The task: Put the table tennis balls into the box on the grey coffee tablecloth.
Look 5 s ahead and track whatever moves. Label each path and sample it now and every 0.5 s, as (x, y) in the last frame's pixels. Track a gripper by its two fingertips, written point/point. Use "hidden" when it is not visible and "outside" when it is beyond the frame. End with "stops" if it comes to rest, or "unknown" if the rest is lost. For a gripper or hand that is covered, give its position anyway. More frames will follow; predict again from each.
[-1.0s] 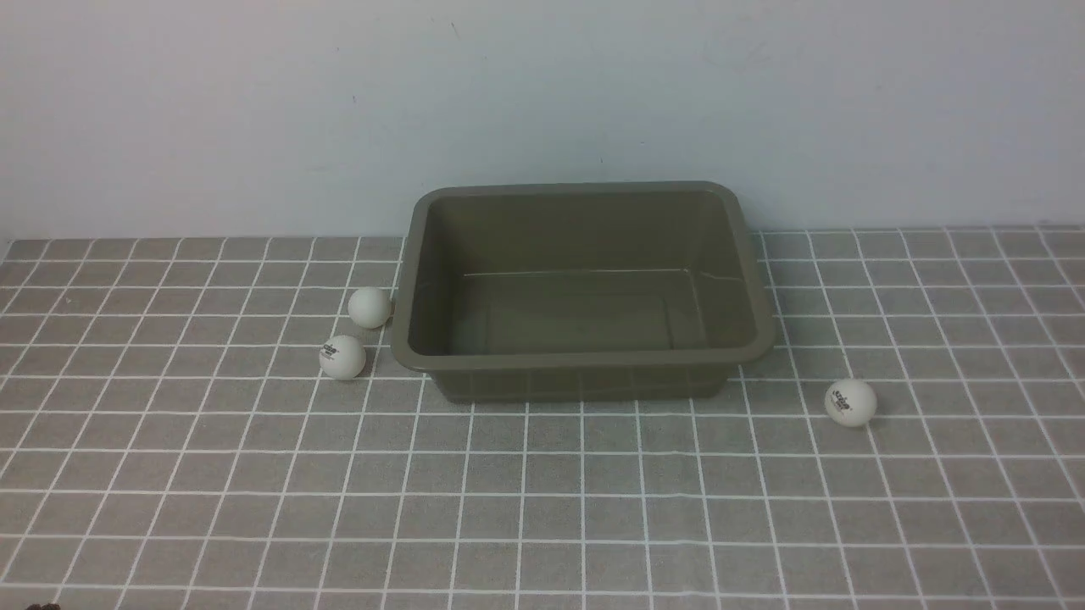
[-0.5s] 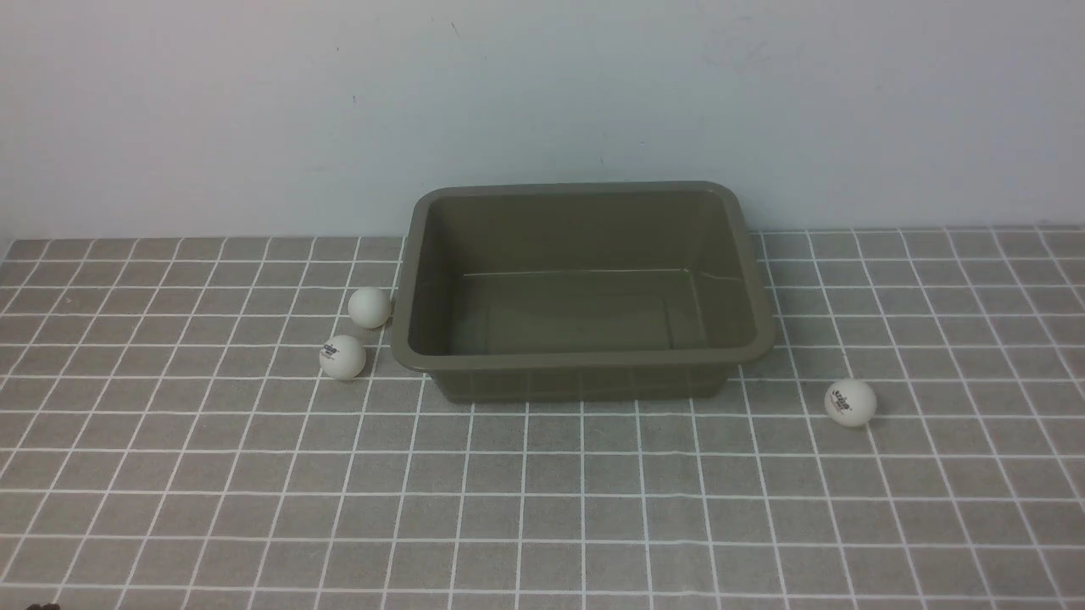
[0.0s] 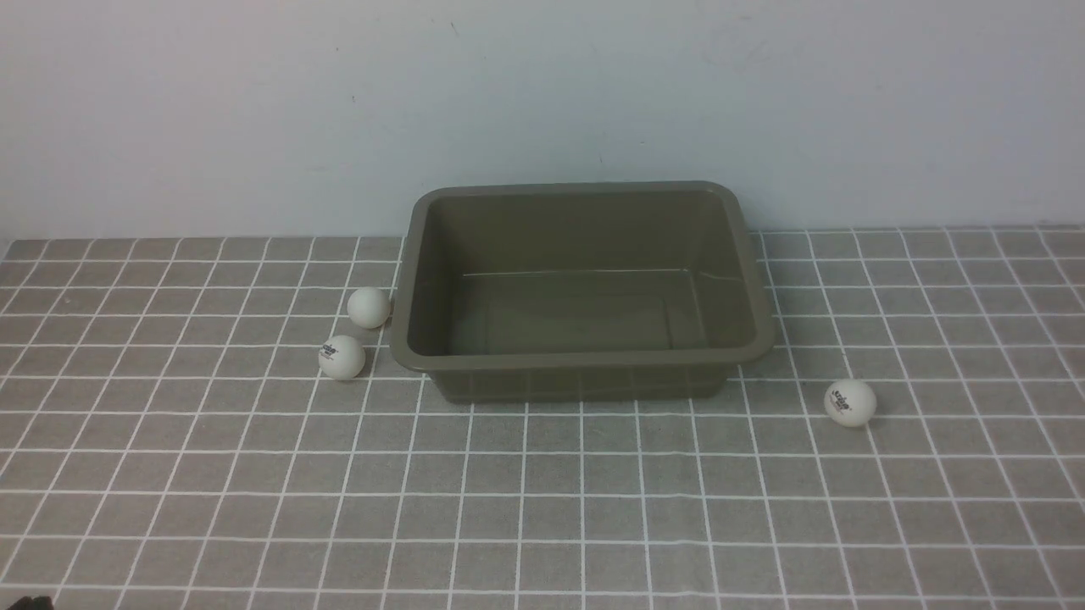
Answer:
white table tennis ball: (342, 358) (342, 358) (342, 358) (342, 358) (342, 358) (327, 354) (370, 213) (493, 336) (528, 364) stops
white table tennis ball: (370, 307) (370, 307) (370, 307) (370, 307) (370, 307) (370, 307) (370, 307) (370, 307) (370, 307) (364, 307) (440, 279)
white table tennis ball: (851, 402) (851, 402) (851, 402) (851, 402) (851, 402) (851, 402) (851, 402) (867, 390) (749, 357) (627, 315) (574, 290)
robot's left gripper: outside outside (15, 444)/(15, 444) (204, 374)/(204, 374) (280, 325)/(329, 326) (321, 360)/(355, 361) (375, 214)/(412, 224) (444, 248)/(497, 268) (281, 231)/(291, 231) (341, 301)/(390, 308) (317, 131)/(356, 137)
robot's right gripper: outside outside outside outside (1018, 415)/(1018, 415) outside (895, 359)/(945, 363) (823, 398)/(862, 398) (684, 211)/(726, 210) (693, 147)/(766, 136) outside

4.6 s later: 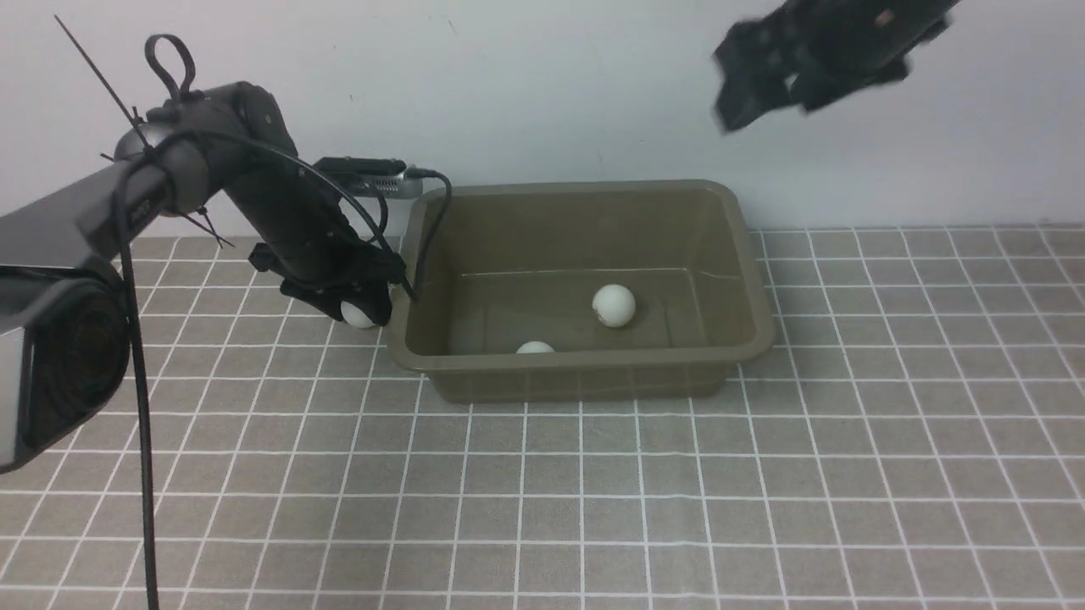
white table tennis ball: (361, 307) (460, 272) (530, 285) (557, 331) (578, 337) (594, 334) (598, 324) (592, 319) (589, 317) stops
white table tennis ball: (614, 305) (564, 286) (526, 272) (527, 273) (550, 277) (581, 278) (620, 277) (638, 273) (626, 275) (606, 276) (605, 276)
robot's left gripper: (346, 311)/(381, 316) (409, 99)/(447, 105) (466, 205)/(522, 217) (284, 35)/(284, 35) (32, 394)/(32, 394) outside outside (43, 608)/(43, 608) outside stops
robot's right gripper: (741, 101)/(807, 86) outside outside outside outside outside outside outside outside outside outside

